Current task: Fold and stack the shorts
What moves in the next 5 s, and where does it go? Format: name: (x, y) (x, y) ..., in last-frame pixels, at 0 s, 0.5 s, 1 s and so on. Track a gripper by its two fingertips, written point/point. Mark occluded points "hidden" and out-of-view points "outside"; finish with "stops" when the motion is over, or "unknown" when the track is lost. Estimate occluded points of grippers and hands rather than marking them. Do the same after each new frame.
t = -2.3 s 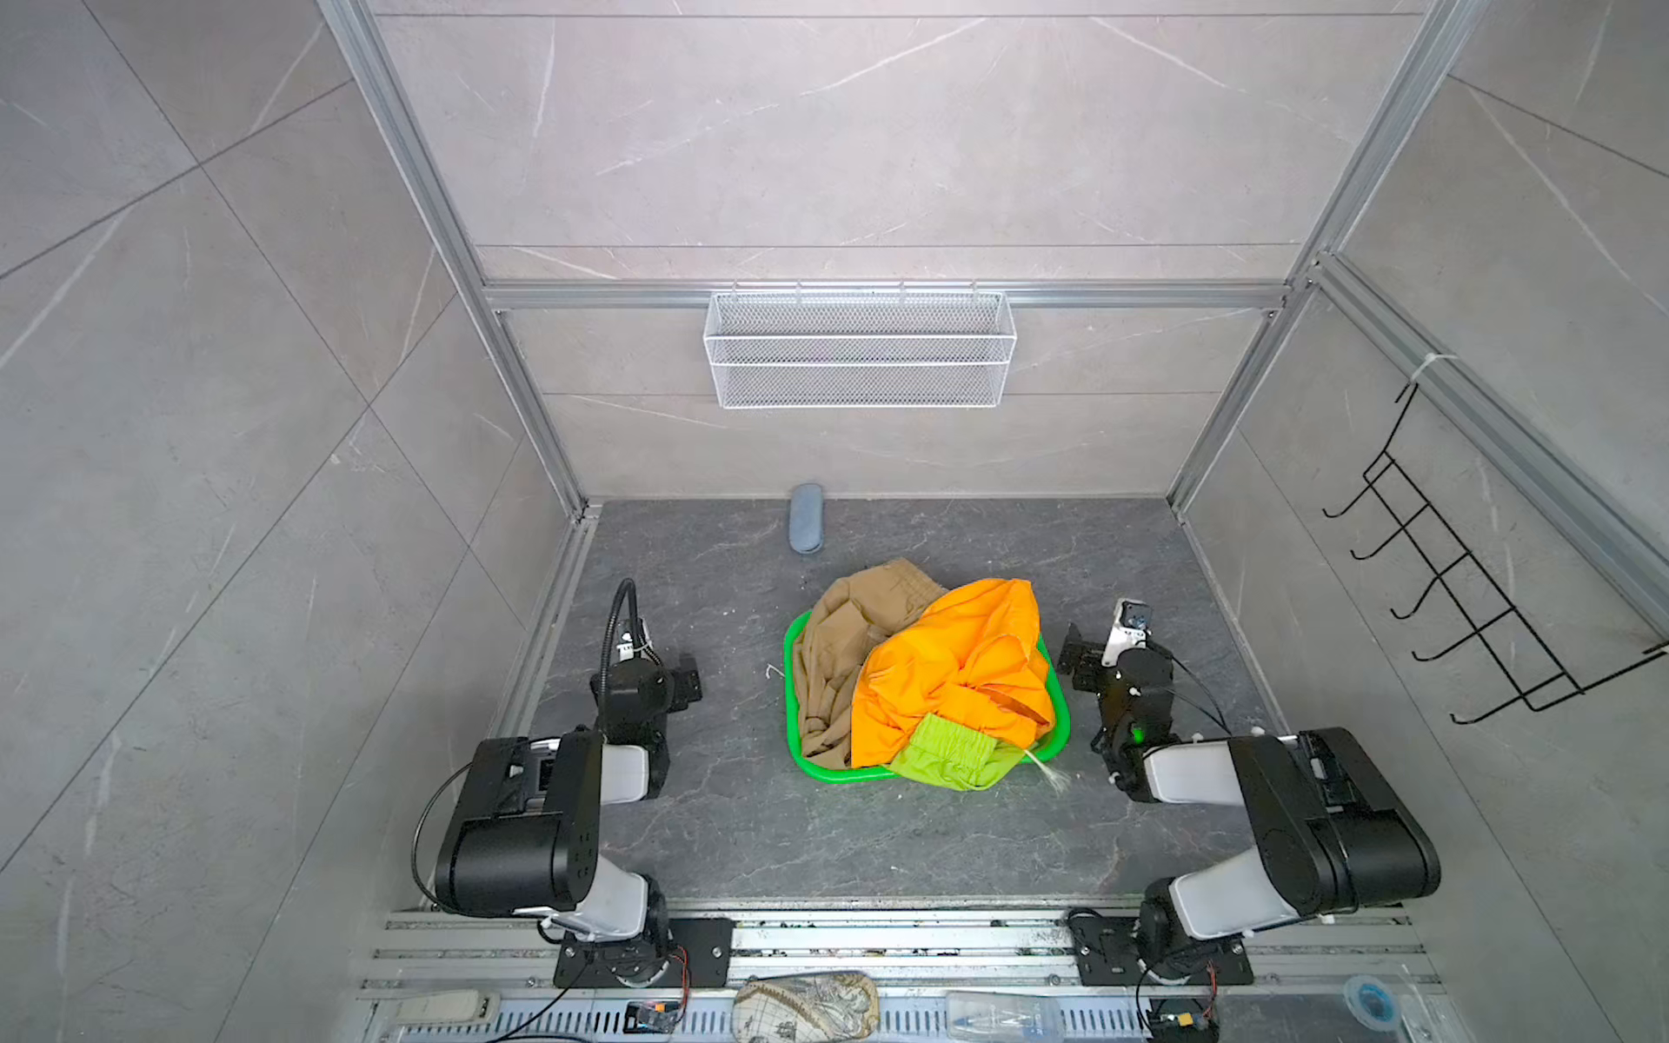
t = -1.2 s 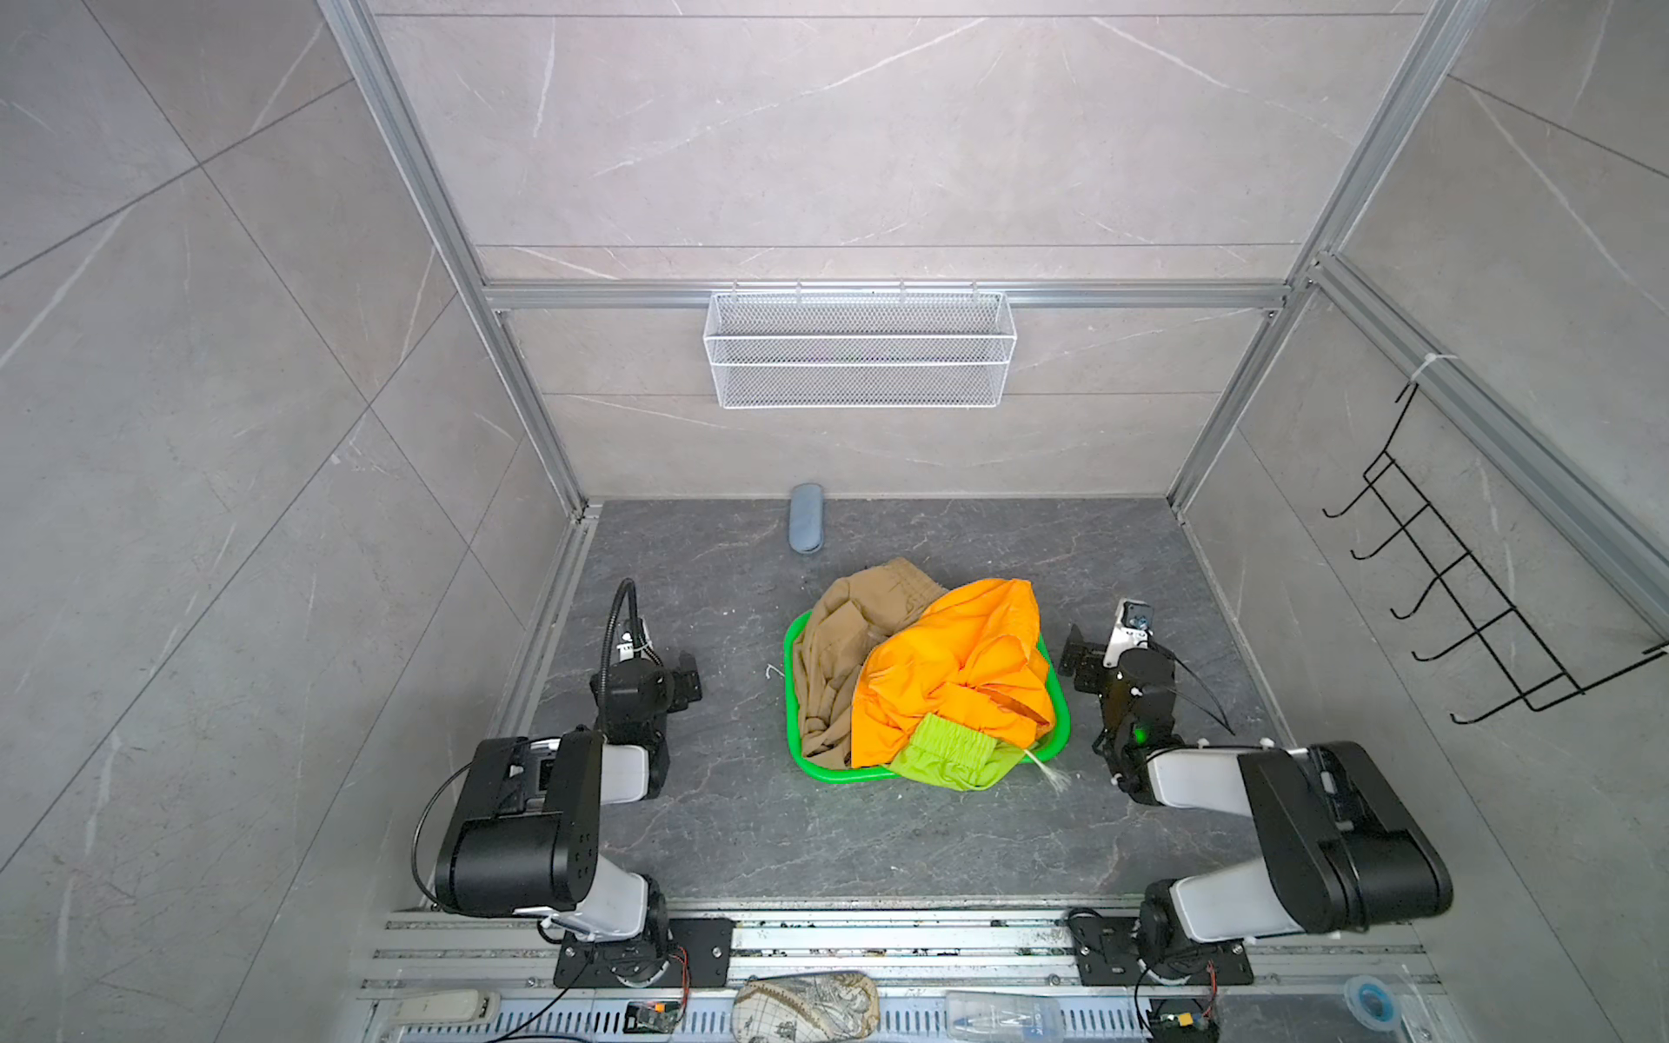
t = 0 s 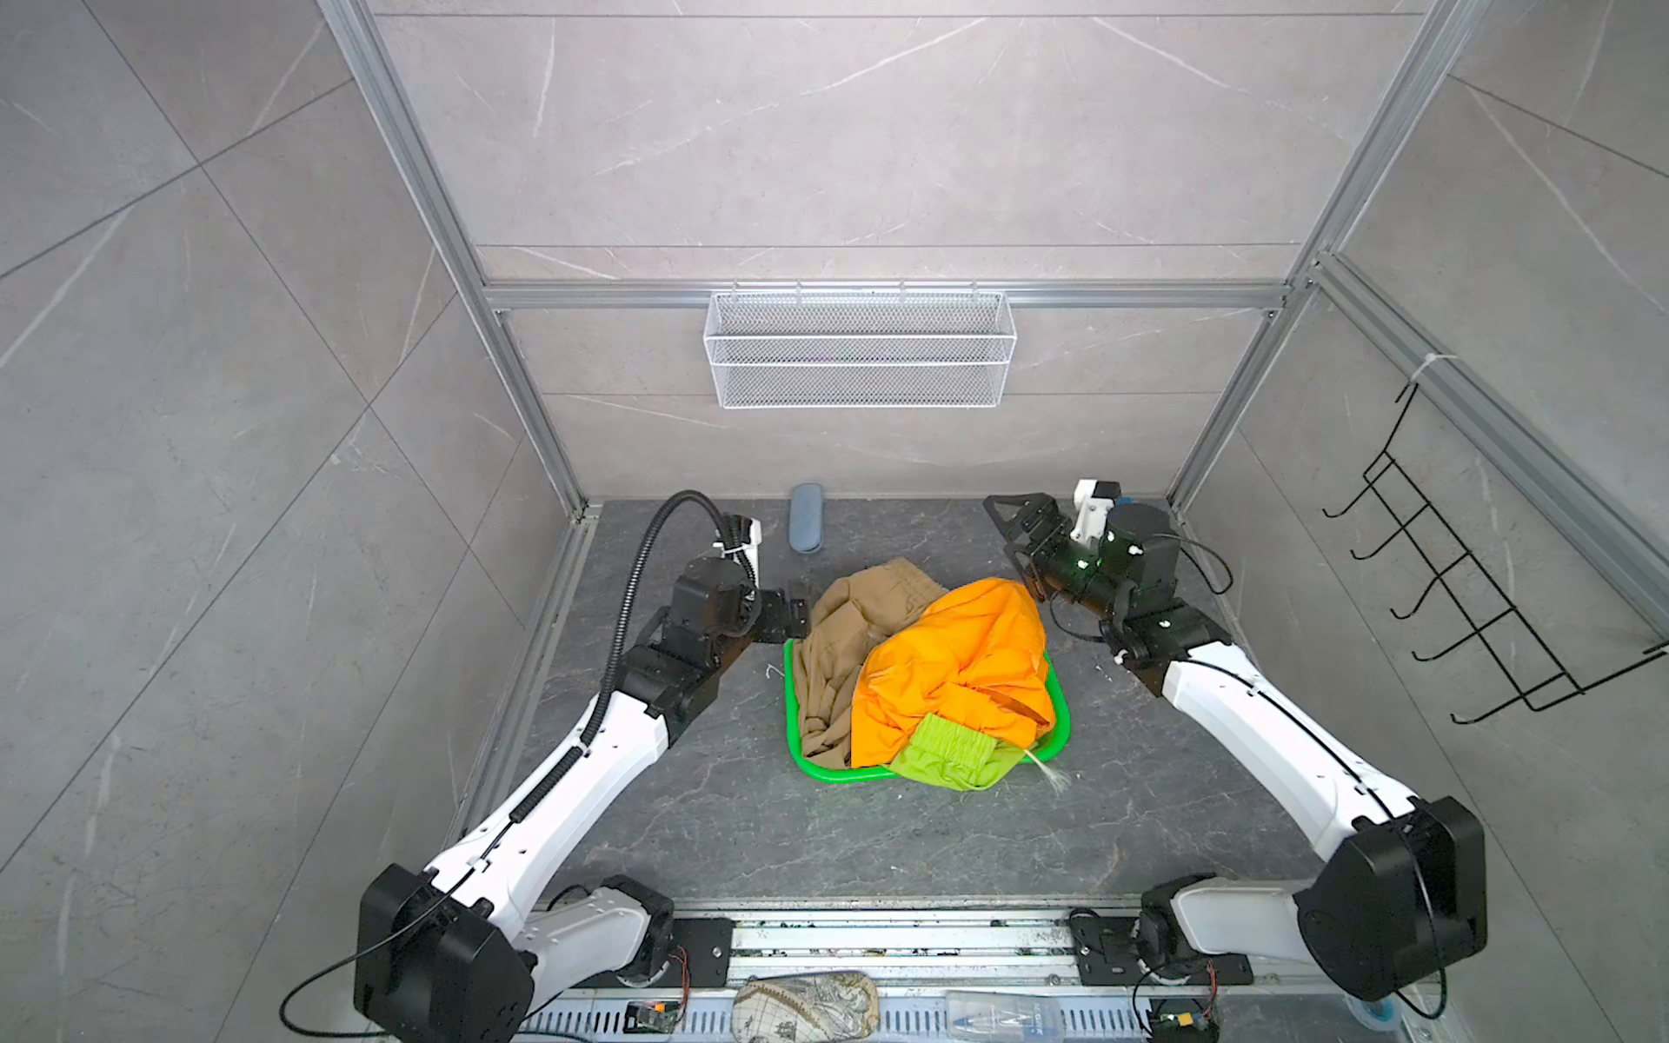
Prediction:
green plastic basket: (926, 691) (926, 691) (926, 691) (926, 691) (950, 666) (1038, 634) (1098, 626) (1098, 626) (1098, 626) (1098, 626) (1143, 646)
orange shorts: (955, 670) (955, 670) (955, 670) (956, 670) (982, 655) (1066, 633) (1122, 627) (1127, 629) (1141, 630) (1150, 631) (1154, 648)
brown shorts: (863, 654) (863, 654) (863, 654) (863, 654) (905, 610) (1030, 561) (1108, 553) (1108, 553) (1108, 553) (1108, 553) (1175, 584)
lime green shorts: (960, 738) (960, 738) (960, 738) (960, 738) (961, 710) (1020, 664) (1072, 644) (1072, 644) (1072, 644) (1072, 644) (1105, 657)
robot's left gripper: (743, 581)/(810, 584) (813, 587)/(878, 616) (807, 581)/(874, 610) (804, 614)/(870, 638) (806, 620)/(872, 641) (805, 618)/(872, 637) (807, 614)/(875, 631) (817, 610)/(883, 627) (815, 618)/(880, 637) (818, 624)/(881, 645) (826, 627)/(887, 650)
robot's right gripper: (985, 503)/(1006, 547) (991, 562)/(1033, 599) (1009, 628)/(1064, 656) (1015, 663)/(1057, 684) (1046, 677)/(1064, 685) (1152, 697)/(1162, 708) (1176, 653)/(1225, 713) (1074, 588)/(1146, 607) (1007, 621)/(1075, 614) (1009, 640)/(1073, 628) (1053, 636)/(1068, 632)

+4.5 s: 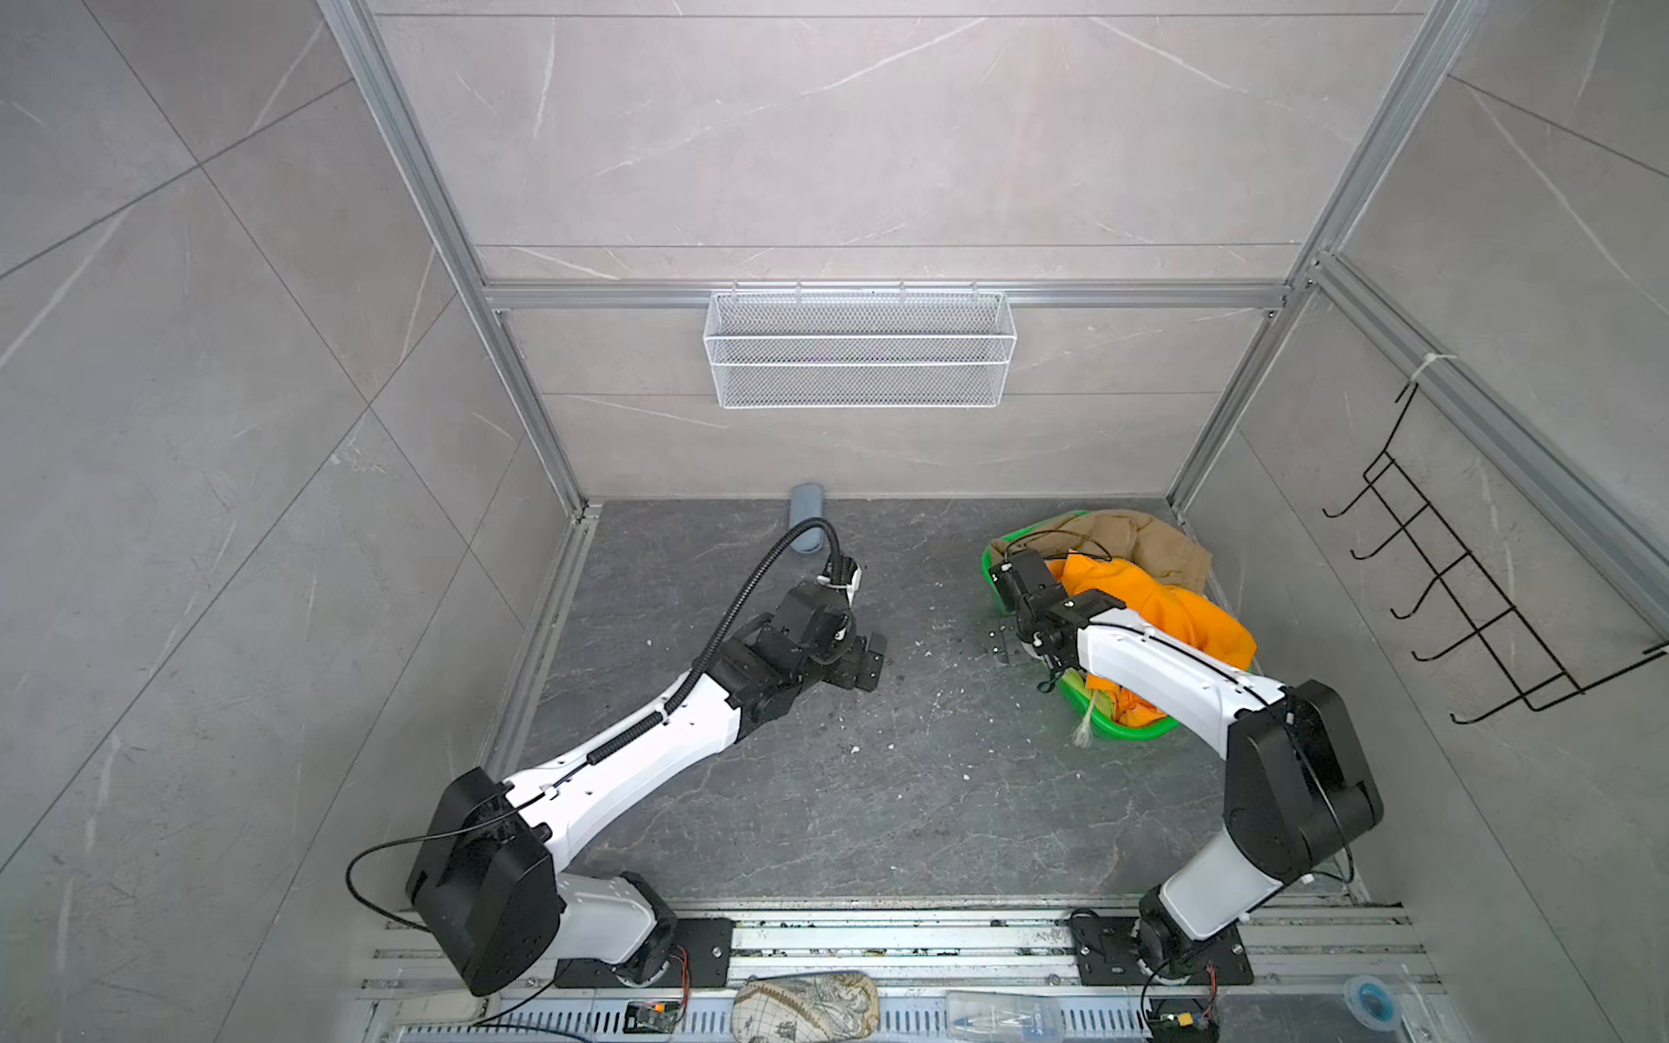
green plastic basket: (1098, 626) (1143, 646) (1151, 637) (1143, 623) stops
brown shorts: (1108, 553) (1175, 584) (1199, 586) (1197, 577) (1195, 574) stops
lime green shorts: (1072, 644) (1105, 657) (1111, 644) (1104, 628) stops
robot's left gripper: (818, 624)/(881, 645) (826, 627)/(887, 651) (845, 608)/(904, 633) (853, 598)/(911, 623) (855, 594)/(915, 616) (852, 594)/(915, 609) (845, 609)/(909, 620) (838, 617)/(902, 629) (836, 617)/(898, 635) (843, 610)/(905, 628) (849, 601)/(911, 619)
robot's right gripper: (1009, 640)/(1073, 628) (1053, 636)/(1068, 632) (1055, 600)/(1073, 597) (1024, 584)/(1074, 572) (1065, 542)/(1135, 553) (1079, 570)/(1146, 591) (1033, 628)/(1098, 643) (1031, 643)/(1069, 648) (1040, 642)/(1054, 642) (1029, 640)/(1096, 635) (1126, 594)/(1206, 618)

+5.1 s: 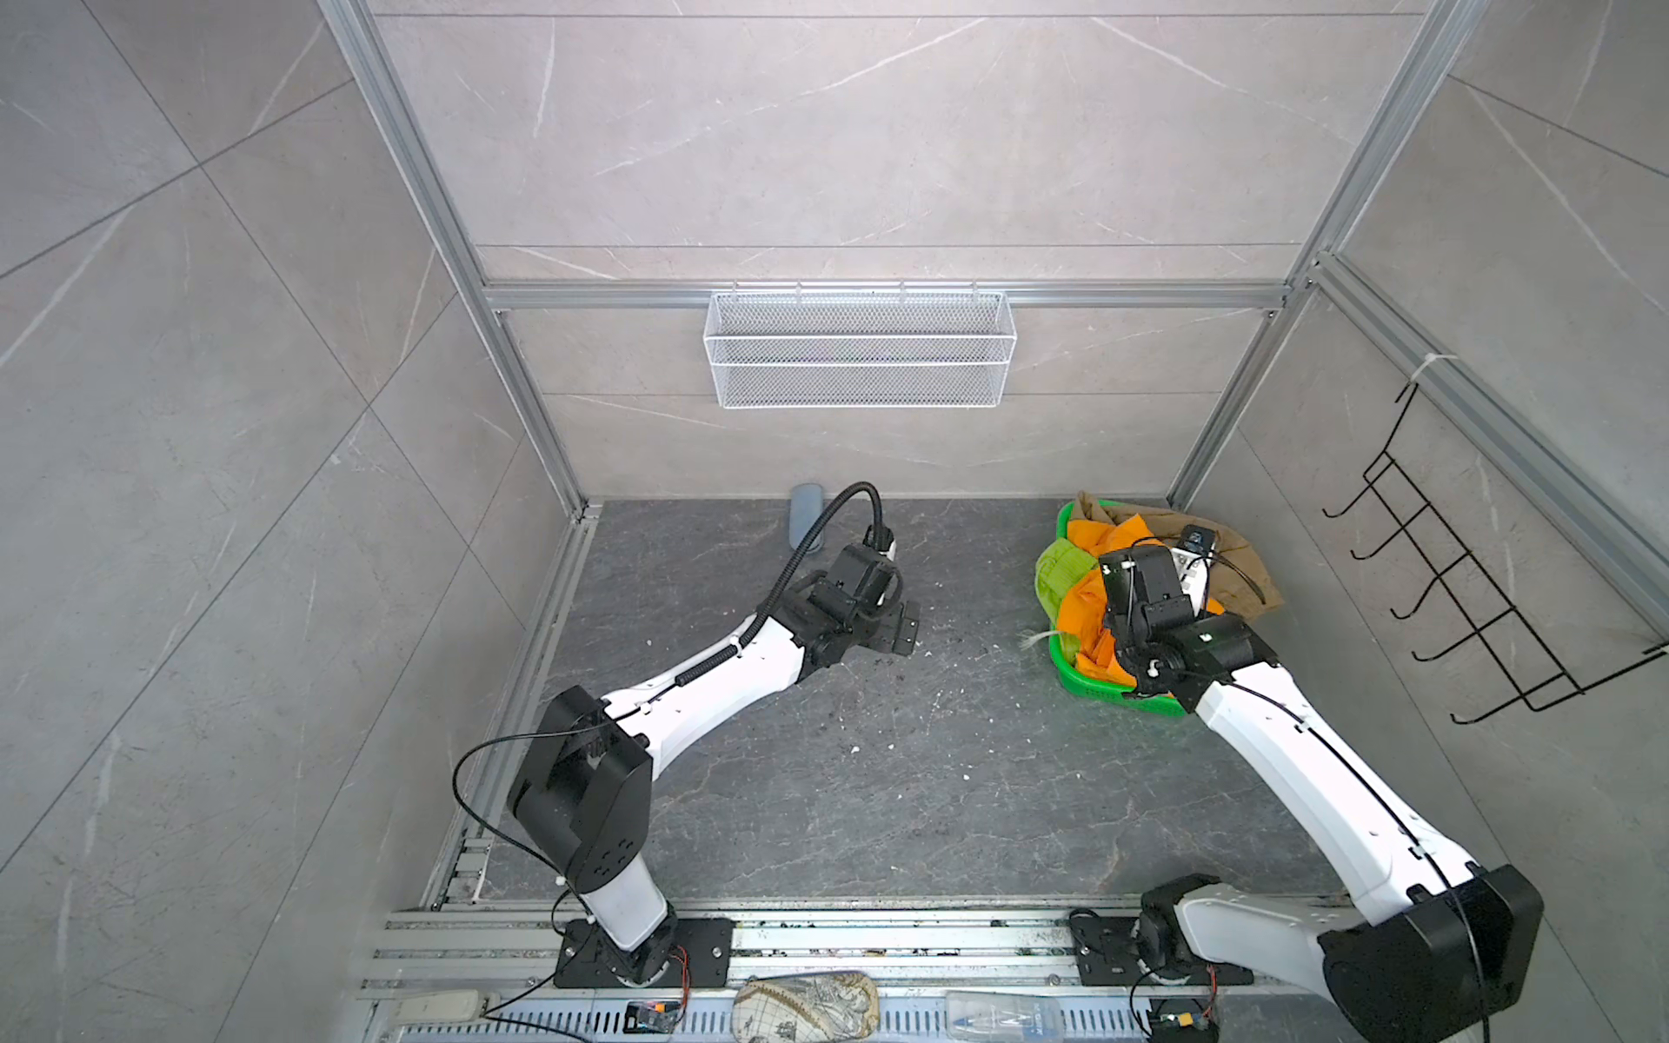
orange shorts: (1134, 602) (1130, 602) (1129, 602) (1131, 607) (1102, 576) (1000, 598) (986, 641) (986, 631) (983, 628) (967, 615) (906, 670)
robot's left gripper: (850, 602)/(912, 619) (855, 598)/(916, 616) (859, 600)/(919, 620) (857, 590)/(917, 613) (815, 540)/(879, 554) (720, 562)/(786, 550) (726, 592)/(789, 580) (829, 601)/(889, 601) (843, 602)/(903, 603) (811, 581)/(874, 584) (697, 588)/(761, 573)
robot's right gripper: (1141, 596)/(1218, 622) (1150, 647)/(1208, 680) (1159, 669)/(1162, 671) (1160, 622)/(1162, 624) (1156, 439)/(1158, 440) (846, 507)/(877, 504) (1010, 580)/(1085, 592) (1089, 635)/(1153, 669) (1079, 630)/(1084, 633) (1053, 526)/(1056, 528) (860, 617)/(905, 614)

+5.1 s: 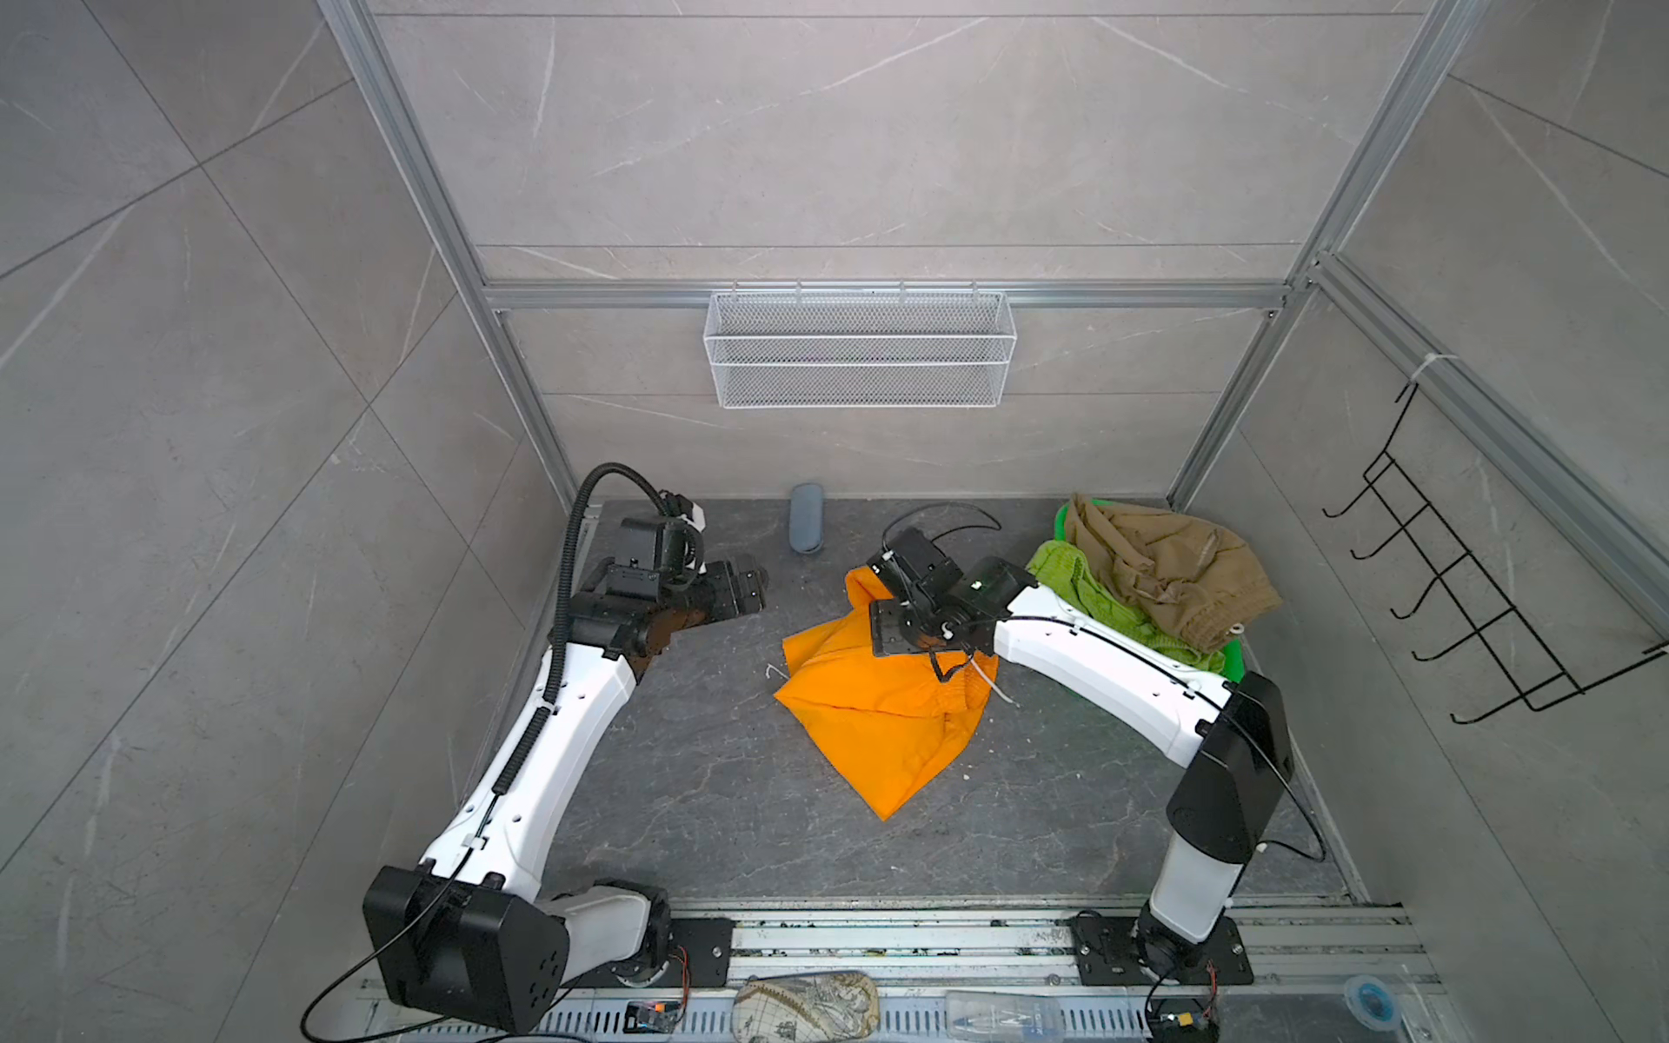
orange shorts: (889, 688) (892, 684) (892, 683) (907, 694) (910, 694) (908, 694) (903, 694) (904, 694) (902, 692) (879, 668) (830, 614)
robot's left gripper: (702, 594)/(765, 578) (760, 628)/(820, 614) (823, 649)/(883, 643) (852, 697)/(912, 688) (861, 680)/(922, 679) (923, 679)/(982, 702) (939, 695)/(996, 727) (946, 701)/(997, 731) (971, 694)/(977, 697) (926, 588)/(928, 588) (716, 489)/(717, 488)
robot's right gripper: (878, 633)/(926, 630) (930, 719)/(995, 716) (923, 714)/(984, 717) (952, 725)/(1015, 728) (973, 733)/(1037, 740) (1015, 733)/(1081, 753) (1056, 710)/(1126, 741) (1069, 704)/(1135, 741) (1044, 703)/(1106, 735) (1017, 700)/(1077, 727) (902, 708)/(959, 719)

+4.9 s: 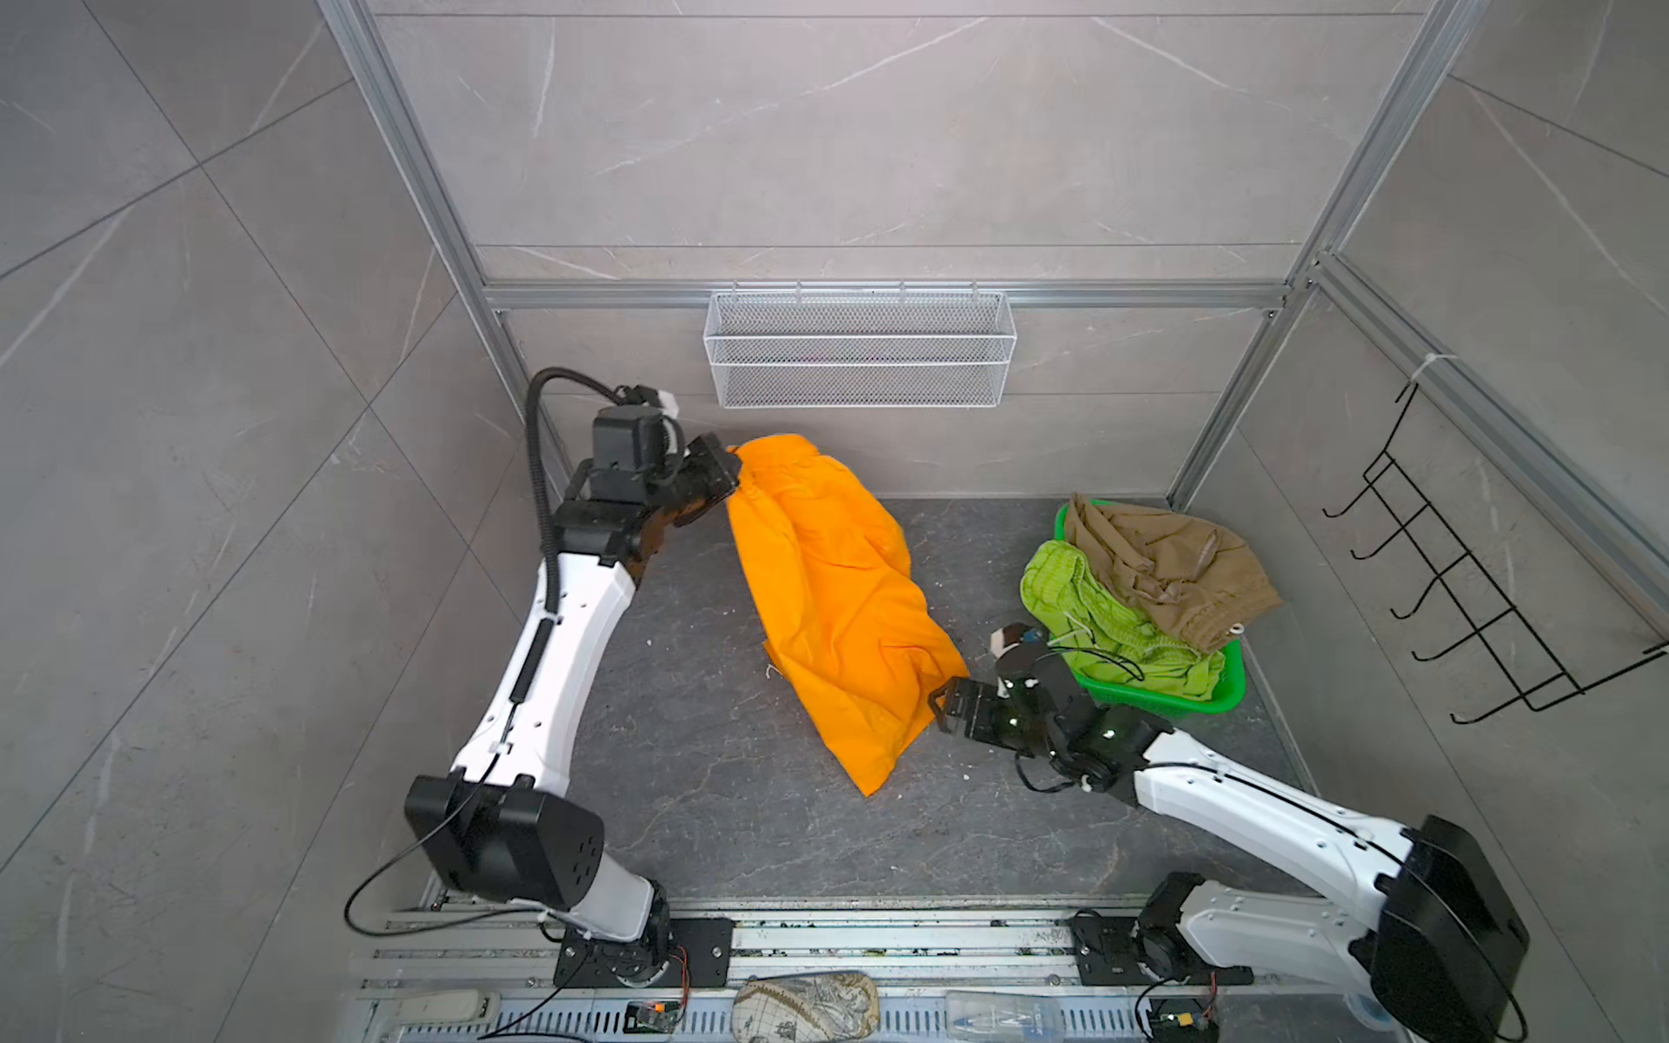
orange shorts: (840, 605) (793, 646) (799, 634) (821, 610) (836, 576) (876, 511) (884, 598) (864, 680) (839, 668) (837, 683) (839, 697)
robot's left gripper: (740, 465)/(741, 464) (707, 566)/(707, 565) (679, 557)/(680, 556) (663, 520)/(665, 518) (663, 517)/(664, 516) (586, 399)/(587, 398) (640, 429)/(641, 428) (707, 613)/(708, 611) (682, 553)/(683, 552) (671, 645)/(672, 644) (678, 676)/(679, 675)
robot's right gripper: (928, 699)/(985, 714) (841, 748)/(899, 749) (897, 701)/(900, 702) (1043, 523)/(1045, 524) (1034, 523)/(1036, 524) (1189, 392)/(1191, 393) (1103, 363)/(1106, 364) (986, 486)/(988, 487) (980, 525)/(982, 526) (972, 735)/(974, 736) (969, 710)/(971, 710)

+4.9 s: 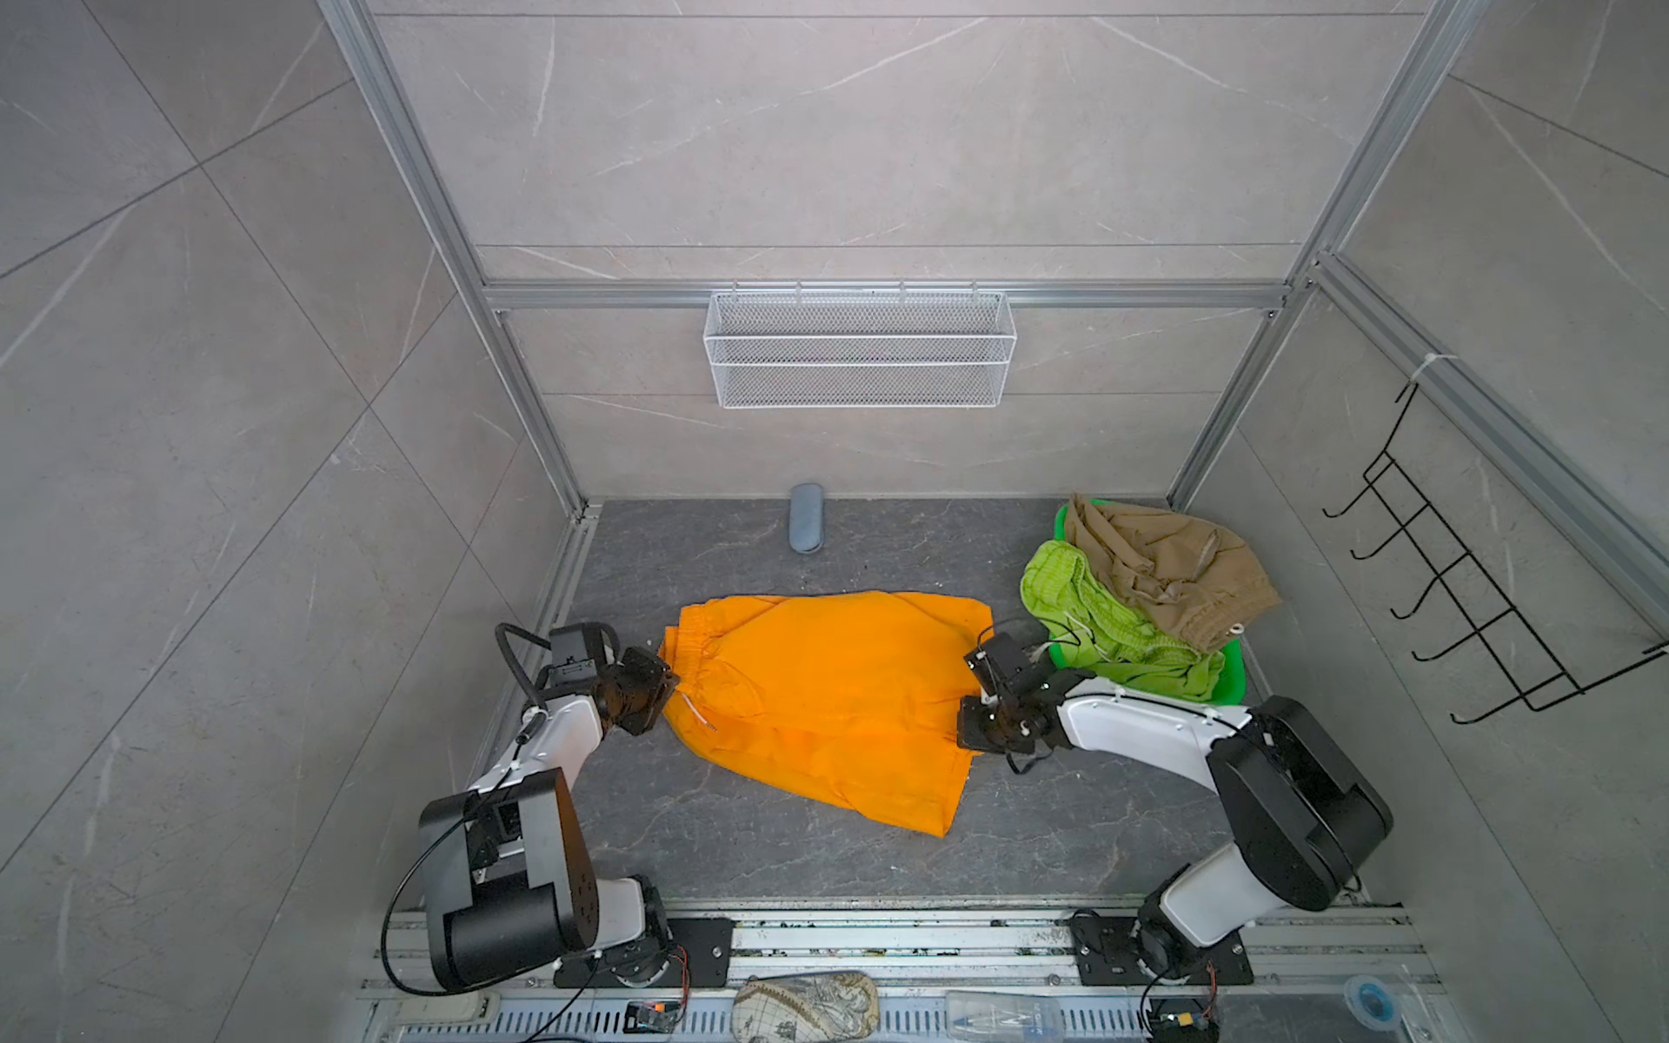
orange shorts: (840, 699) (838, 689) (837, 680) (835, 678) (823, 680) (826, 673) (839, 662) stops
robot's left gripper: (676, 681)/(676, 679) (674, 640)/(675, 639) (677, 640)/(678, 638) (678, 639)/(679, 638) (634, 594)/(634, 593) (637, 690)/(637, 689) (667, 665)/(667, 663) (668, 680)/(669, 678) (668, 679)/(668, 678) (657, 653)/(658, 652) (670, 728)/(670, 726)
robot's right gripper: (968, 733)/(971, 734) (962, 667)/(1017, 677) (958, 697)/(1002, 709) (975, 670)/(983, 672) (970, 630)/(976, 631) (964, 733)/(968, 734) (990, 667)/(1000, 669) (977, 693)/(1018, 701) (978, 694)/(991, 698) (995, 632)/(997, 633) (1008, 727)/(1011, 728)

